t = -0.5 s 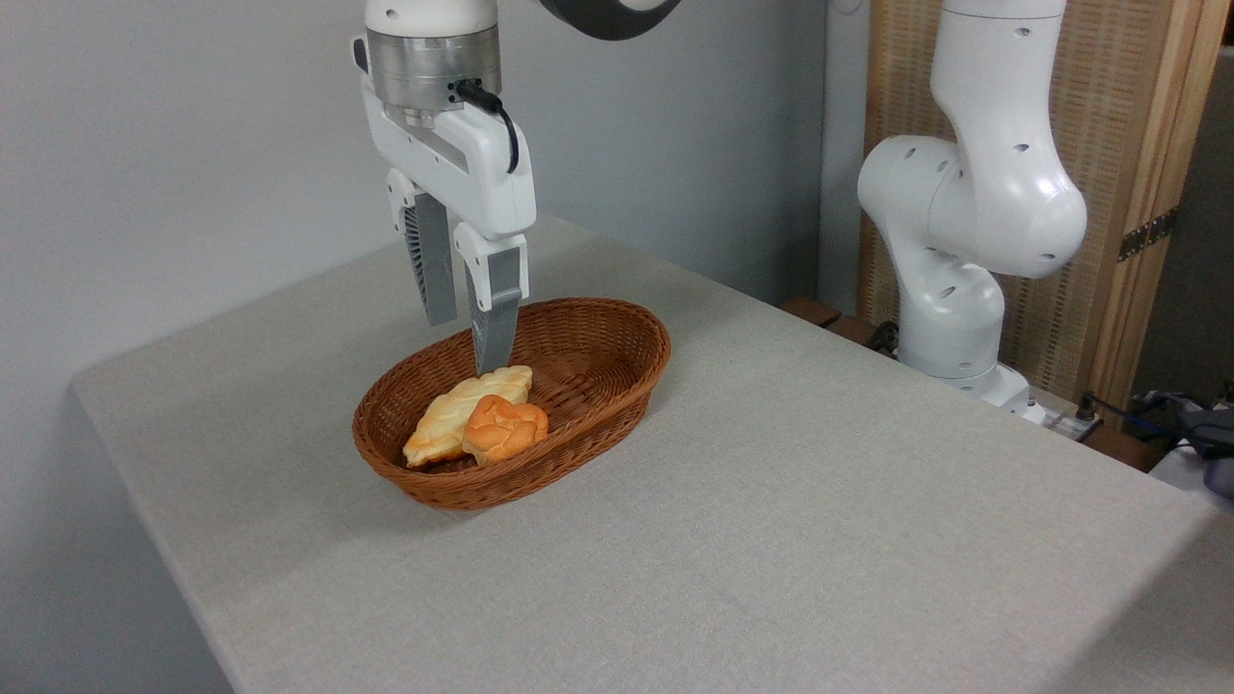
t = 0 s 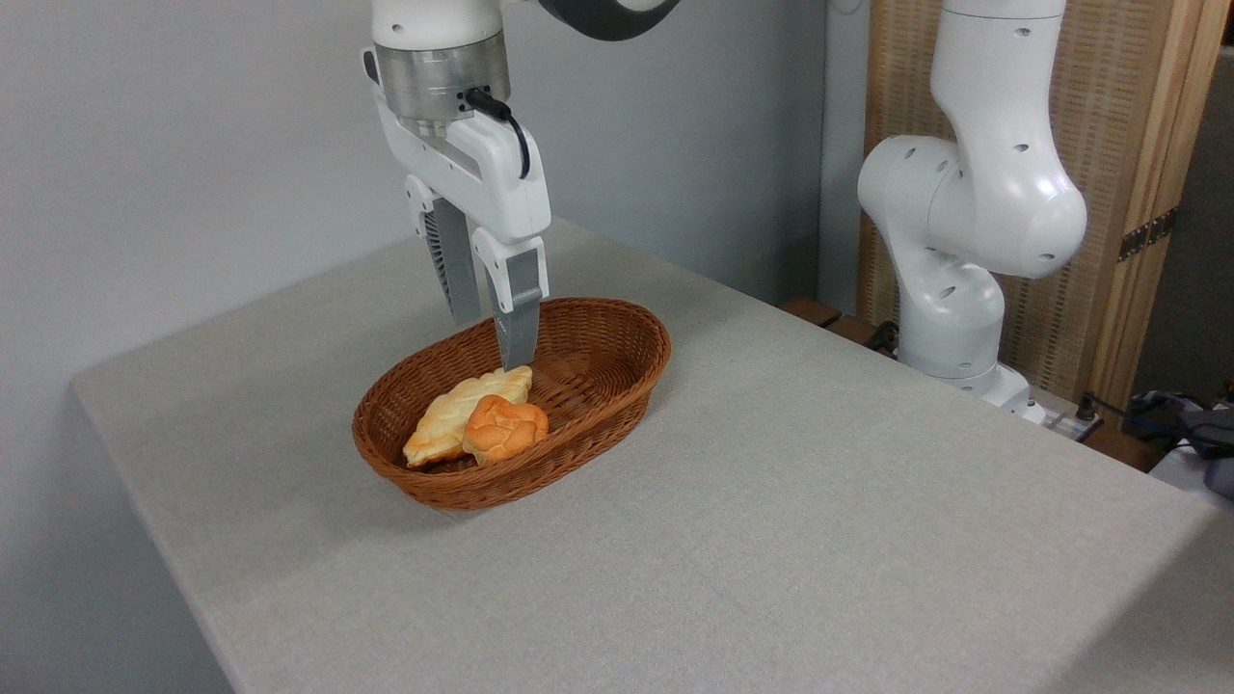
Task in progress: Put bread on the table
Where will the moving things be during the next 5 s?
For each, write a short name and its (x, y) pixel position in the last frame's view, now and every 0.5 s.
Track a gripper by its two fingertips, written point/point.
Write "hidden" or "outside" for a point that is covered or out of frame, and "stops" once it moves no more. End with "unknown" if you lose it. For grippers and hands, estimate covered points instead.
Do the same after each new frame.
robot gripper: (467, 322)/(513, 370) (467, 322)/(513, 370) (467, 322)/(513, 370) (467, 322)/(513, 370) (467, 322)/(513, 370) (466, 322)/(512, 370) (466, 341)/(511, 390) (472, 377)/(512, 427) (480, 393)/(515, 445) (488, 395)/(521, 445) (486, 403)/(517, 453)

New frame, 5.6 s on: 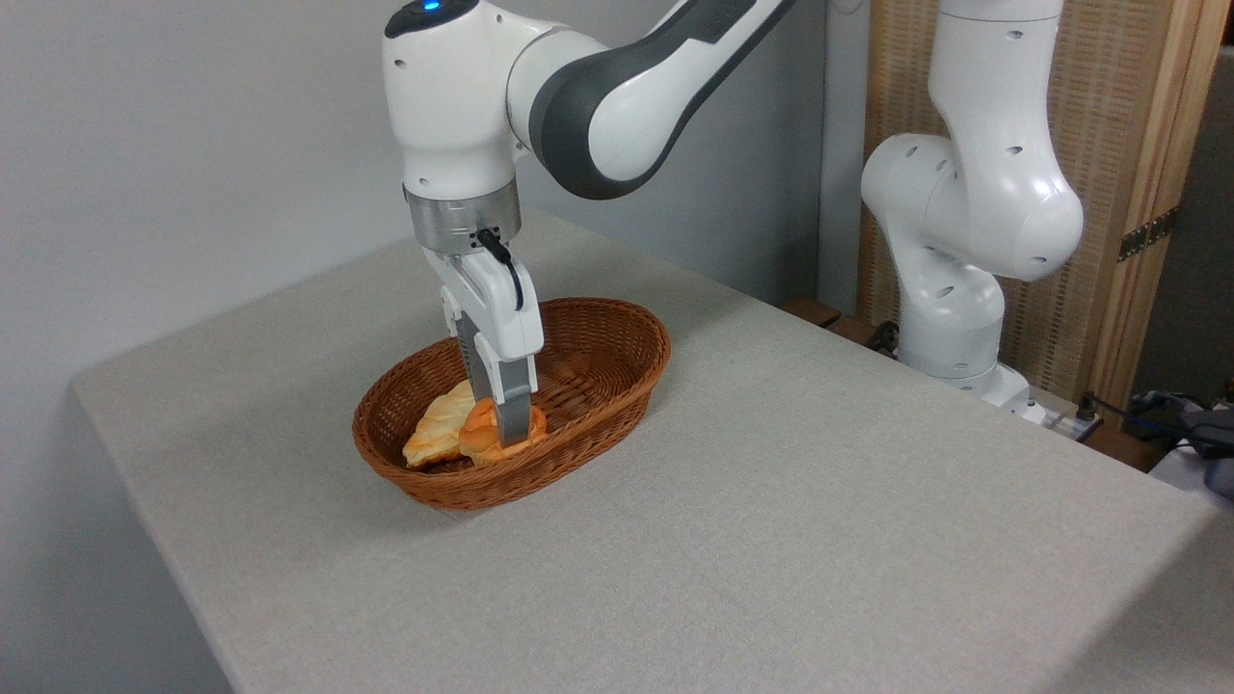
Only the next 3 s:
orange bread roll: (501, 434) (495, 431) (503, 453) (527, 492) (546, 531) (543, 556) (516, 559)
robot gripper: (492, 413)/(511, 445) (482, 403)/(500, 436) (485, 422)/(512, 455) (504, 459)/(542, 493) (515, 485)/(566, 524) (499, 474)/(561, 523) (459, 436)/(521, 492)

